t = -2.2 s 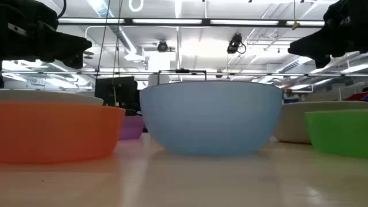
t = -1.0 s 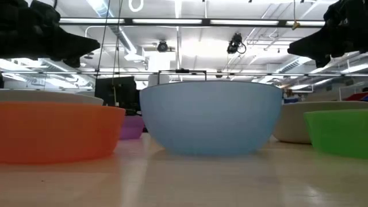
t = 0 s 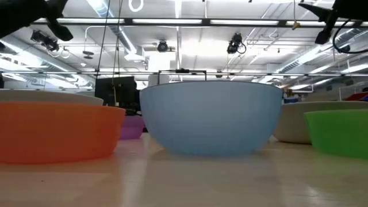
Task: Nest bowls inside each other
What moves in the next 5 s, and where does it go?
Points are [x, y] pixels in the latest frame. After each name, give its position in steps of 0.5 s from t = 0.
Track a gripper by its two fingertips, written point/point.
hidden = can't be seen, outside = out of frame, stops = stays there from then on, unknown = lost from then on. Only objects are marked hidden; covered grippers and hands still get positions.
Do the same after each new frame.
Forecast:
robot's left gripper: outside outside outside outside outside outside outside [119, 25]/[120, 18] [130, 18]/[131, 10] [136, 14]/[138, 6] [141, 11]/[144, 3]
robot's right gripper: outside/[300, 1] outside outside outside outside/[253, 4] [230, 3]/[233, 8] [248, 25]/[253, 32] [287, 55]/[294, 57] [313, 94]/[318, 93] [318, 120]/[323, 119] [323, 117]/[323, 117]

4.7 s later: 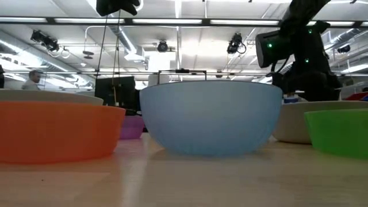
blue bowl: [211, 118] [211, 118] [211, 118] [215, 118] [230, 119] [233, 119] stops
beige bowl: [322, 122] [298, 99] [229, 38] [235, 77] [233, 98] [233, 102] stops
light orange bowl: hidden hidden hidden hidden [172, 123] [172, 123] [172, 123] [172, 123] [172, 123] [173, 122] [185, 85]
robot's left gripper: [136, 14]/[138, 6] [146, 8]/outside outside outside outside outside outside outside outside outside outside
robot's right gripper: [325, 125]/[327, 124] [292, 88]/[292, 88] [237, 55]/[237, 55] [236, 62]/[237, 66] [228, 54]/[231, 62] [189, 59]/[193, 63] [183, 82]/[185, 87] [164, 86]/[165, 89] [171, 103]/[171, 104] [176, 123]/[176, 122] [180, 98]/[180, 98]

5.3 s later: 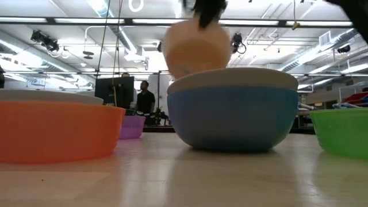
beige bowl: [233, 102] [233, 102] [233, 102] [235, 113] stops
light orange bowl: [197, 49] [211, 23] [233, 30] [236, 103] stops
dark green bowl: hidden hidden hidden hidden hidden hidden hidden [239, 56] [237, 25] [235, 54] [235, 88]
robot's left gripper: outside [92, 22]/[94, 16] [108, 21]/[111, 11] [127, 6]/outside outside outside outside outside [147, 7]/outside outside [99, 19]/[102, 11]
robot's right gripper: [201, 28]/[201, 28] outside outside outside/[231, 4] [212, 49]/[214, 54] [219, 91]/[224, 96] [224, 114]/[228, 116] [232, 71]/[232, 72] outside outside outside/[232, 6]

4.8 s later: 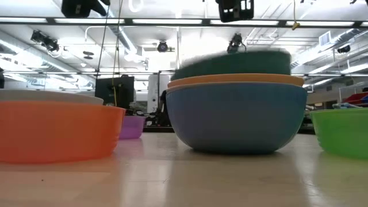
dark green bowl: [233, 85] [237, 95] stops
white ribbed bowl: [45, 117] [45, 117] [45, 117] [47, 117] [50, 117] [88, 73] [170, 25] [198, 30] [216, 42] [228, 50] [224, 70]
robot's left gripper: [106, 15]/[109, 6] [71, 45]/[73, 39] [57, 74]/[65, 71] [52, 88]/[58, 87] [42, 114]/[48, 114] [63, 101]/[63, 101] [156, 42]/[156, 42] [177, 63]/[179, 61] [177, 63]/[183, 56] [185, 55]/[193, 45] [192, 53]/[204, 35]
robot's right gripper: outside/[229, 5] outside outside outside outside outside outside outside outside stops

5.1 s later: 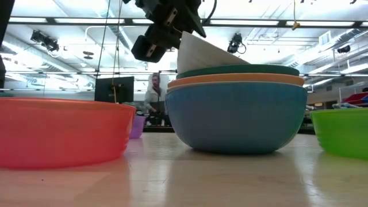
white ribbed bowl: [223, 72] [223, 72] [225, 72] [233, 69] [241, 73] [243, 73] [243, 72] [243, 70] [243, 70] [240, 70] [239, 70]
lime green translucent bowl: [358, 133] [358, 133] [358, 133] [358, 133] [358, 133] [358, 133] [358, 133] [358, 133] [361, 133] [346, 54] [302, 25]
robot's left gripper: [190, 54]/[203, 37] [190, 39]/[202, 20] [182, 63]/[195, 46] [201, 23]/[212, 3] [189, 56]/[202, 36] outside [140, 28]/[148, 14] [88, 48]/[95, 42] [64, 41]/[68, 36] [48, 14]/[53, 4] [65, 39]/[71, 29]
robot's right gripper: outside outside/[303, 0] outside/[323, 6] outside/[324, 5] outside/[326, 5] [361, 8]/outside outside outside outside outside [317, 20]/[317, 20]

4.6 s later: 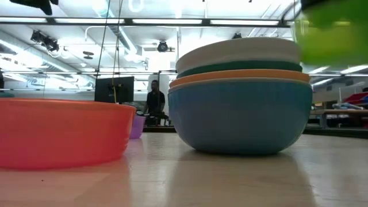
lime green translucent bowl: [343, 34] [292, 23] [252, 14] hidden hidden hidden hidden hidden hidden hidden hidden
purple translucent bowl: [124, 127] [124, 127] [124, 127] [124, 127] [124, 127] [125, 127] [126, 127] [126, 127] [124, 126] [140, 86] [181, 43]
robot's left gripper: [51, 15]/[56, 5] [77, 42]/[83, 31] [92, 46]/[99, 33] [104, 38]/[111, 23] [90, 59]/[88, 44] [101, 97]/[93, 94] [92, 121]/[84, 121] [108, 108]/[100, 107] [111, 127]/[105, 128] [131, 95]/[130, 95] outside
robot's right gripper: outside [294, 23]/[294, 23] [260, 45]/[260, 46] [259, 41]/[264, 51] [253, 21]/[260, 30] [256, 10]/[264, 20] [257, 10]/[265, 20] [259, 9]/[267, 19] [259, 9]/[267, 19] [259, 12]/[266, 21] [251, 15]/[260, 23]

